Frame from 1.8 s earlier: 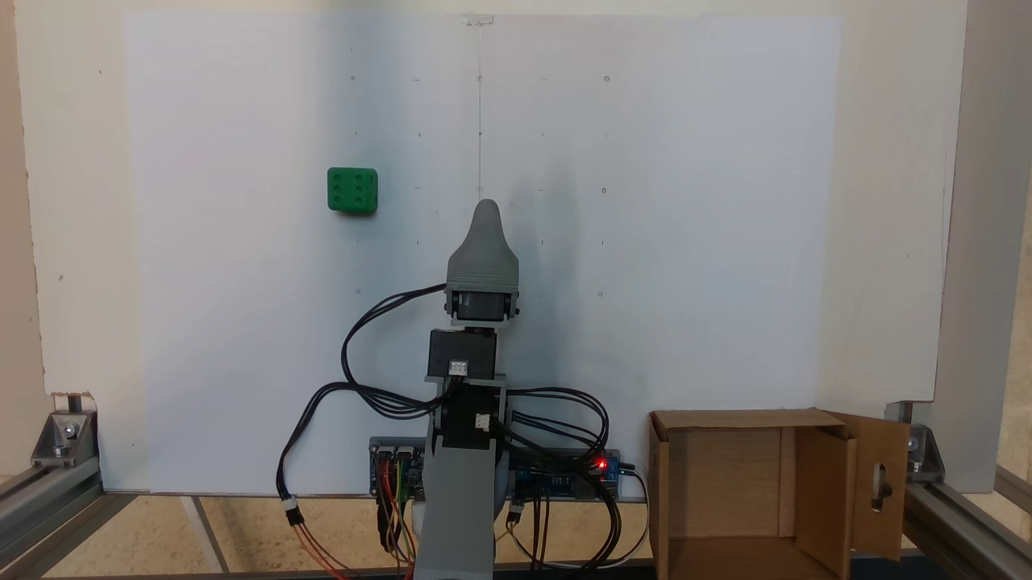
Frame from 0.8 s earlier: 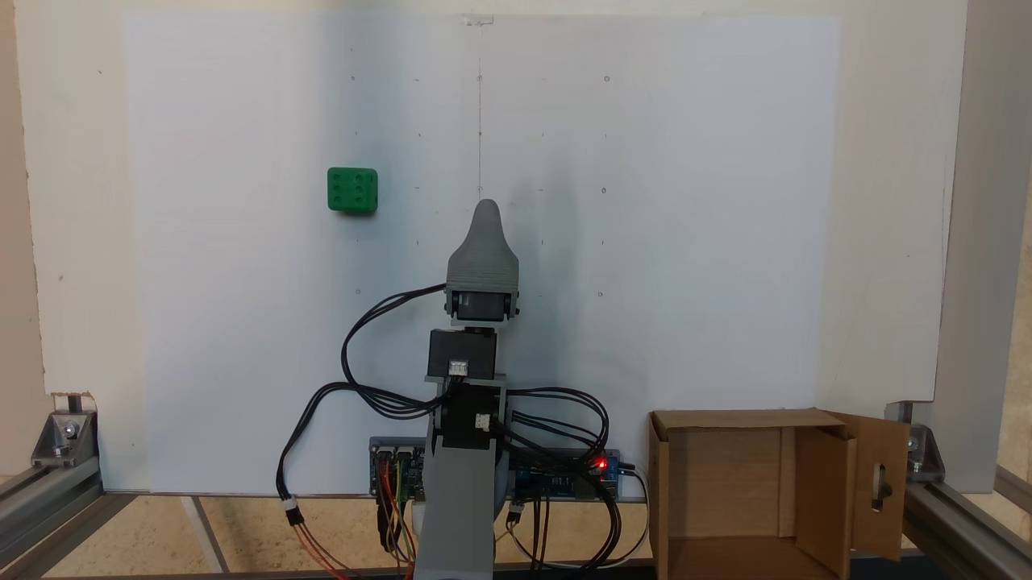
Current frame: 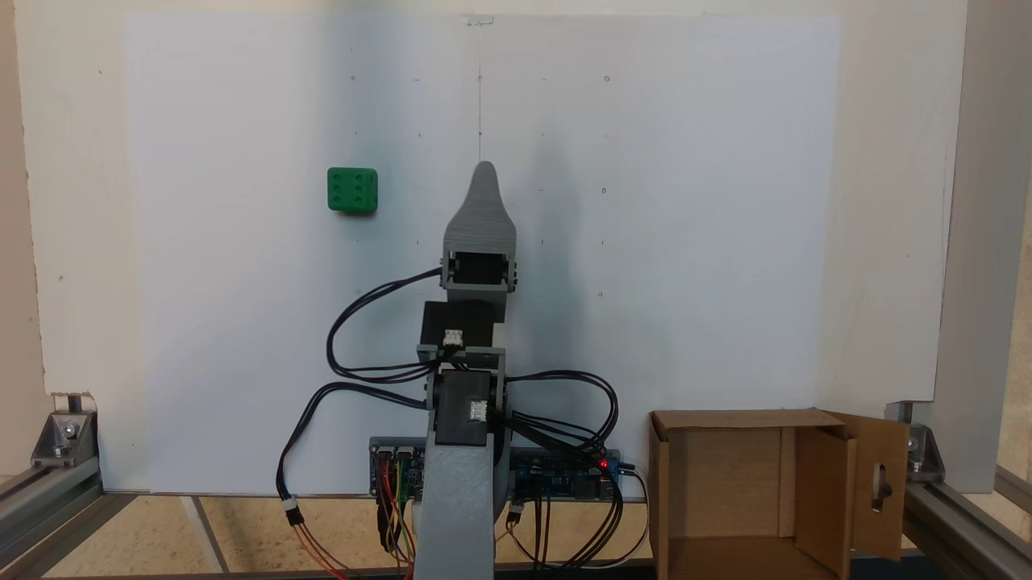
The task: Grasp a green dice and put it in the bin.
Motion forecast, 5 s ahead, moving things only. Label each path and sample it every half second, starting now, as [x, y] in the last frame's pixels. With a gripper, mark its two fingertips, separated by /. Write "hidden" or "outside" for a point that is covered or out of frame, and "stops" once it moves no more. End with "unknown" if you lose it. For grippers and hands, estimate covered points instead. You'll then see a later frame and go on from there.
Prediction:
gripper: [484, 161]/[478, 197] [418, 191]/[420, 251] [391, 230]/[388, 301] [364, 180]/[357, 251] [325, 157]/[324, 228] [333, 153]/[330, 224] [331, 152]/[325, 220] [350, 152]/[341, 216] [357, 155]/[347, 218] [363, 157]/[352, 218] [365, 163]/[355, 213]

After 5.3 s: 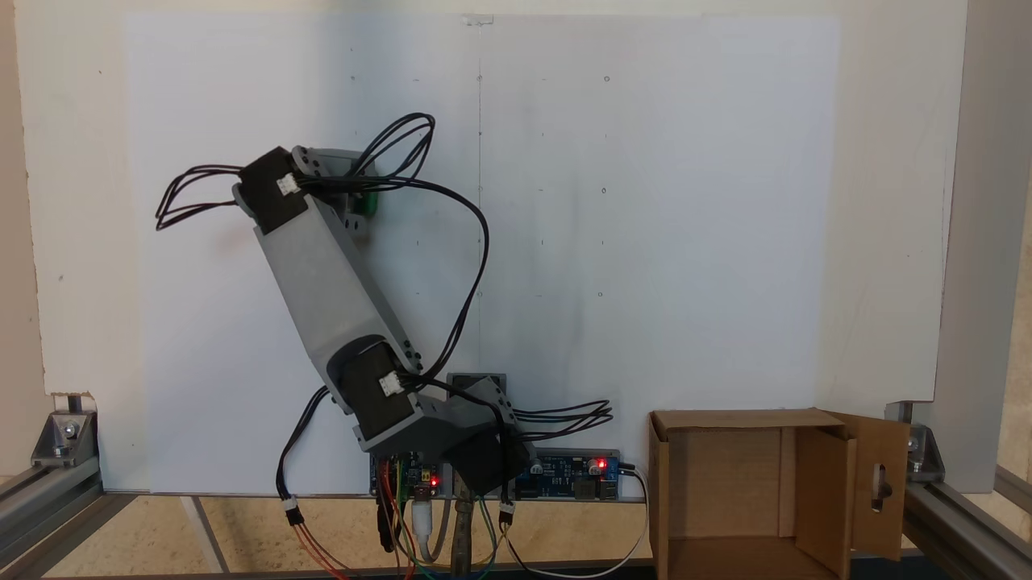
green dice: [353, 193] [356, 198] hidden hidden [743, 388] [753, 490] [747, 466] [756, 475] stops
gripper: [363, 174]/[356, 210] [367, 180]/[360, 210] [322, 166]/[316, 203] [511, 143]/[487, 174] [763, 337]/[725, 348] [784, 495]/[749, 495] [825, 500]/[755, 498] [802, 258]/[720, 283] [523, 147]/[499, 209] [496, 147]/[482, 190] [473, 149]/[464, 171]

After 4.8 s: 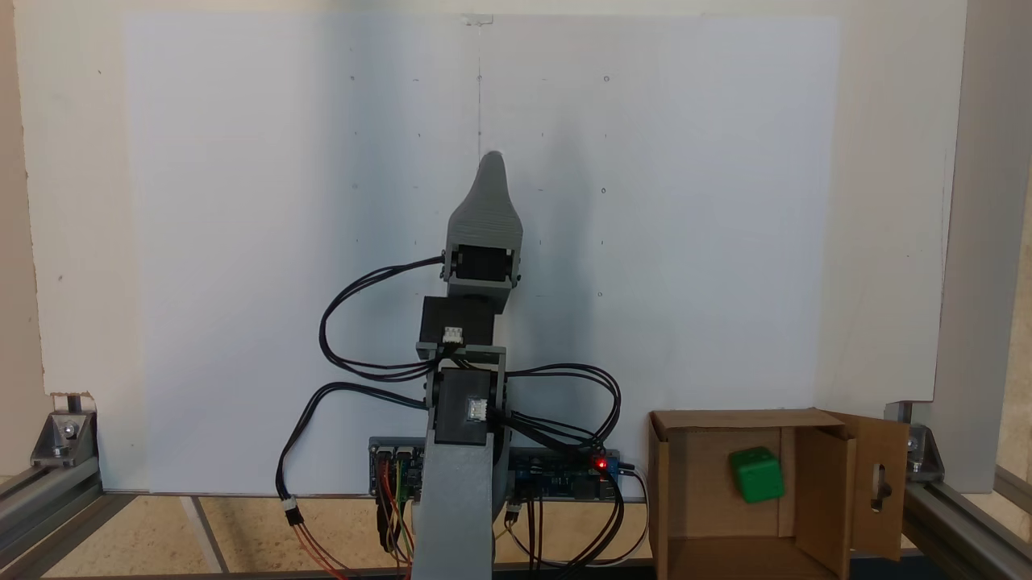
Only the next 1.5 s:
gripper: [491, 149]/[478, 182] [476, 170]/[466, 176] [477, 223]/[467, 207] [480, 226]/[470, 213]

